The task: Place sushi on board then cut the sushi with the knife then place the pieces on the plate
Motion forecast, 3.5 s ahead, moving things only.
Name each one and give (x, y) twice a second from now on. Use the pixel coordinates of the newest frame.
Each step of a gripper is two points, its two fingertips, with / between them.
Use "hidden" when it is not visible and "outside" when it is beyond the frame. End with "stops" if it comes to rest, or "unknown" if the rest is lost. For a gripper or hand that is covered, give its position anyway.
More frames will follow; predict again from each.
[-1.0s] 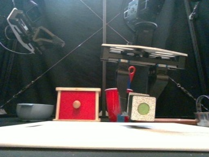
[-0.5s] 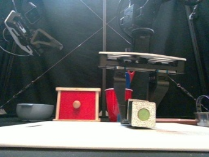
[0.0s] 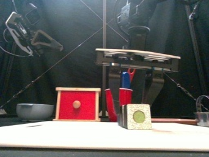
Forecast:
robot's left gripper: (61, 47)/(61, 47) (61, 47)/(61, 47) (62, 47)/(62, 47) (62, 48)/(62, 48) (62, 49)/(62, 49) (60, 53)/(60, 53) (60, 55)/(60, 55) (59, 56)/(59, 55)
robot's right gripper: (114, 106)/(143, 110) (128, 75)/(153, 80) (133, 52)/(146, 57) (132, 47)/(137, 51) (131, 58)/(131, 60) (128, 68)/(128, 69) (127, 75)/(127, 75) (126, 79)/(125, 79)

